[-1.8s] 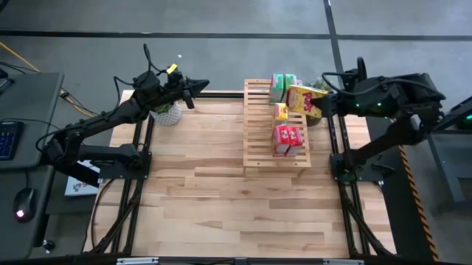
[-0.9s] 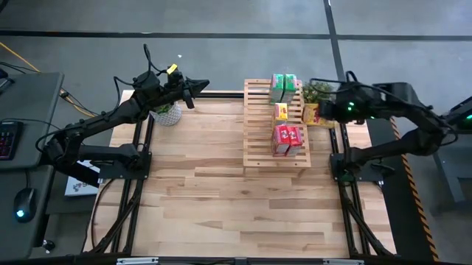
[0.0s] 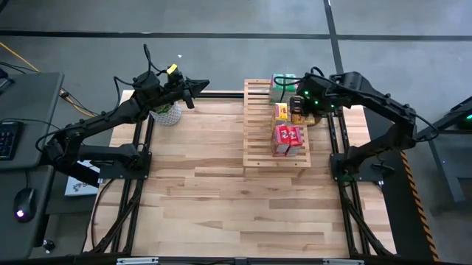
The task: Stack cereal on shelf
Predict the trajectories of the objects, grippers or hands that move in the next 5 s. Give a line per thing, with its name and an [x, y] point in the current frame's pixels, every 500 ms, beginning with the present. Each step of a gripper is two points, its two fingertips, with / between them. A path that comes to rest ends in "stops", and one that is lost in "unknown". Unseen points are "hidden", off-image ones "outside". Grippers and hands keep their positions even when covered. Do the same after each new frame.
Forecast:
robot's right gripper: [301, 113]/[307, 113] [300, 112]/[306, 113] [300, 112]/[306, 112] [297, 113]/[308, 113] [293, 111]/[305, 112] [295, 107]/[306, 109] [293, 109]/[301, 110] [292, 115]/[299, 116] stops

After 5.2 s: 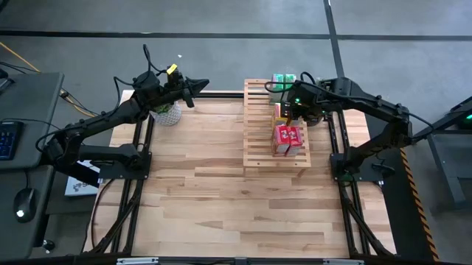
robot's left gripper: [209, 81]/[209, 81] [209, 81]/[209, 81] [209, 81]/[209, 81] [210, 85]/[210, 85] [221, 103]/[221, 103] [227, 131]/[227, 131] [200, 139]/[200, 139] [179, 136]/[179, 136] [186, 143]/[186, 144] stops
robot's right gripper: [291, 116]/[299, 117] [289, 117]/[300, 118] [290, 117]/[303, 118] [296, 109]/[308, 110] [319, 106]/[328, 102] [337, 104]/[338, 103] [334, 115]/[334, 115] [331, 110]/[331, 110] [334, 117]/[334, 117] [310, 132]/[310, 132] [312, 147]/[312, 147]

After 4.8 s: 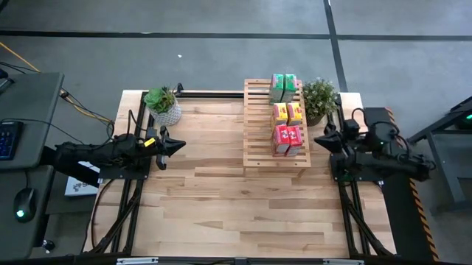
robot's right gripper: [314, 139]/[314, 139] [308, 149]/[308, 149] [310, 154]/[310, 154] [306, 154]/[306, 154] [309, 142]/[309, 142] [303, 159]/[303, 159] [300, 161]/[300, 161] stops

